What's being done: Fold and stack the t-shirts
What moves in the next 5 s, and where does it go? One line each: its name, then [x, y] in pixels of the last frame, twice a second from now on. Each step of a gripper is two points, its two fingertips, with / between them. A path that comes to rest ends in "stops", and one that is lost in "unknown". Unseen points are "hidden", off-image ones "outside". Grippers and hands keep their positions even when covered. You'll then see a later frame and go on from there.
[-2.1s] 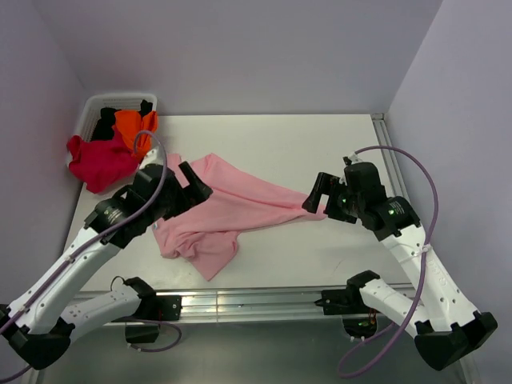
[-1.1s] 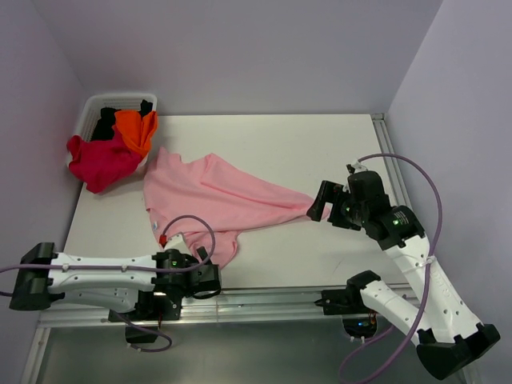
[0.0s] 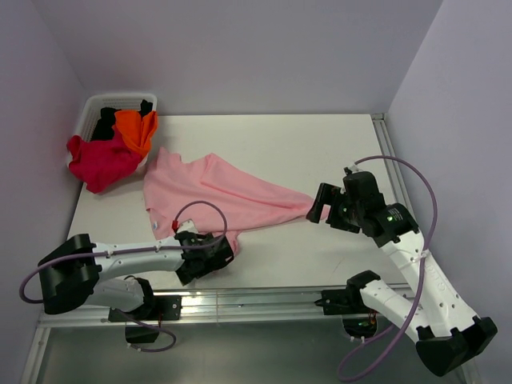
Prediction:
pink t-shirt: [218, 206] [218, 203] [218, 203] [217, 205] [216, 212] [214, 217] [214, 218] [213, 218] [214, 217] [242, 202] [261, 190]
robot's left gripper: [192, 277]/[216, 264] [212, 250]/[233, 236] [218, 249]/[230, 241] [215, 253]/[215, 253] [197, 258]/[197, 258] [182, 263]/[182, 263] [180, 261]/[180, 261] [184, 260]/[184, 260] [184, 256]/[184, 256] [207, 197]/[207, 197] [184, 127]/[184, 127]
robot's right gripper: [308, 216]/[334, 222] [311, 216]/[337, 223] [312, 219]/[338, 226] [311, 217]/[337, 224] [295, 210]/[319, 218] [301, 206]/[320, 220] [309, 224]/[329, 239] [306, 229]/[318, 238] [313, 235]/[313, 235] [346, 178]/[346, 178] [388, 155]/[388, 155]

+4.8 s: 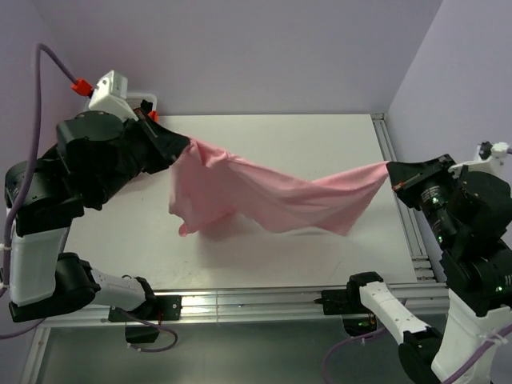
pink t-shirt: [262, 192] [258, 187] [250, 83] [260, 154] [264, 191] stops
robot's left gripper: [189, 138]/[189, 138] [199, 94]/[199, 94] [165, 43]/[165, 43] [193, 191]/[193, 191] [193, 226]/[215, 210] [204, 186]/[222, 177] [205, 183]/[205, 183] [202, 191]/[202, 191] [187, 183]/[204, 175] [174, 198]/[198, 188] [190, 260]/[211, 250]
robot's right gripper: [389, 160]/[389, 160] [355, 117]/[355, 117] [385, 75]/[385, 75] [344, 198]/[344, 198] [336, 199]/[354, 219] [333, 190]/[333, 190] [326, 180]/[326, 180] [320, 170]/[320, 170] [310, 162]/[317, 167] [323, 143]/[342, 156] [329, 191]/[349, 204]

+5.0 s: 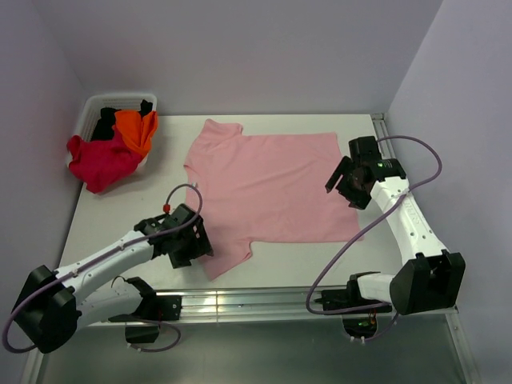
pink t-shirt: [263, 192] [263, 192] [263, 192] [263, 191] [262, 190] [262, 188] [262, 188] [262, 183] [262, 177] [264, 171] [264, 168]
robot's left gripper: [191, 263]/[212, 253] [202, 286]/[221, 276] [200, 279]/[218, 269] [223, 267]/[224, 266] [208, 253]/[208, 253] [203, 236]/[203, 236] [201, 234]/[201, 234] [198, 234]/[198, 234] [203, 207]/[203, 207] [206, 178]/[206, 178] [193, 167]/[215, 158]
robot's right gripper: [329, 191]/[349, 204] [328, 197]/[348, 210] [329, 197]/[348, 210] [330, 197]/[350, 210] [329, 219]/[347, 231] [337, 237]/[349, 250] [342, 240]/[353, 253] [347, 239]/[347, 239] [351, 222]/[351, 222] [352, 195]/[352, 195] [333, 146]/[349, 164]

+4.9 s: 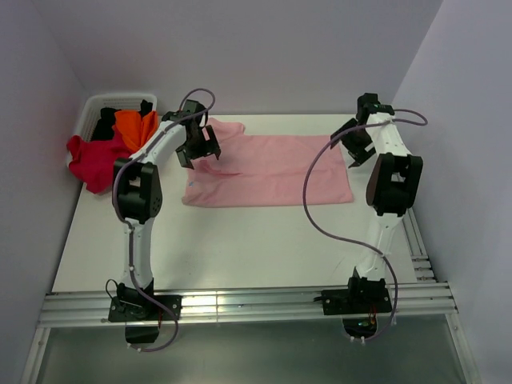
robot's left gripper: [195, 167]/[217, 158] [187, 144]/[209, 132] [189, 136]/[203, 122] [206, 129]/[216, 117] [217, 130]/[217, 130] [210, 136]/[210, 136] [218, 141]/[218, 141] [219, 142]/[219, 142] [220, 144]/[220, 144] [213, 138]/[213, 138] [204, 124]/[204, 124]
robot's right gripper: [334, 149]/[350, 166] [336, 138]/[354, 157] [336, 174]/[355, 192] [339, 179]/[359, 198] [326, 153]/[343, 168] [323, 129]/[336, 144] [324, 118]/[332, 134] [324, 132]/[329, 139] [327, 140]/[327, 140] [325, 139]/[325, 139] [330, 133]/[330, 133]

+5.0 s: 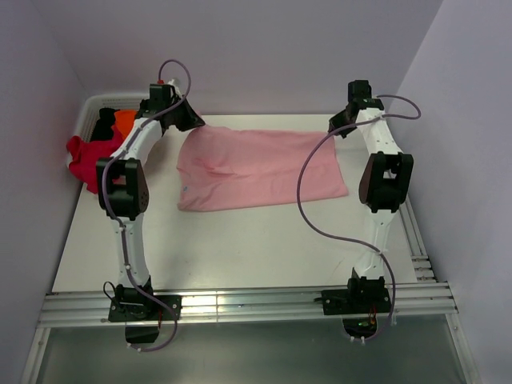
pink t-shirt: [258, 167] [258, 178] [259, 186] stops
robot's left gripper: [205, 123]/[205, 123] [202, 142]/[202, 142] [169, 181]/[192, 171] [188, 172]/[202, 166] [191, 177]/[201, 171] [184, 175]/[193, 170] [186, 184]/[194, 180] [194, 184]/[194, 184] [209, 181]/[209, 181] [189, 195]/[207, 194] [204, 176]/[204, 176]
robot's right gripper: [330, 133]/[330, 133] [334, 152]/[334, 152] [333, 167]/[348, 187] [324, 147]/[333, 159] [323, 156]/[333, 167] [324, 162]/[334, 173] [327, 167]/[337, 178] [328, 173]/[339, 184] [329, 179]/[340, 190] [325, 167]/[335, 178] [319, 157]/[329, 167]

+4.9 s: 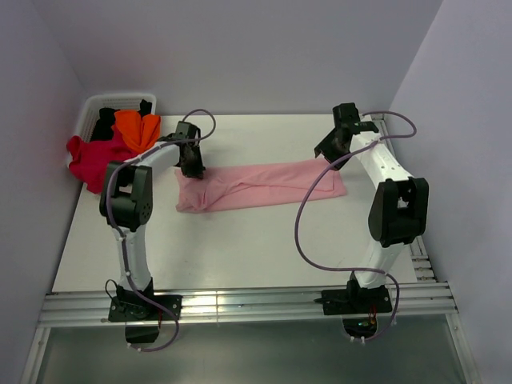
robot's left gripper: [202, 177]/[202, 177] [212, 192]/[212, 192] [219, 184]/[220, 184] [176, 172]/[180, 170] [180, 170]/[183, 169] [180, 167]/[182, 166] [181, 168]/[183, 167] [182, 168]/[183, 167] [182, 174]/[189, 170] [181, 181]/[187, 178] [183, 178]/[187, 176]
robot's right gripper: [318, 157]/[329, 167] [322, 163]/[332, 173] [320, 158]/[329, 168] [317, 152]/[336, 168] [332, 158]/[348, 172] [330, 154]/[344, 167] [329, 156]/[339, 165] [332, 166]/[332, 166] stops

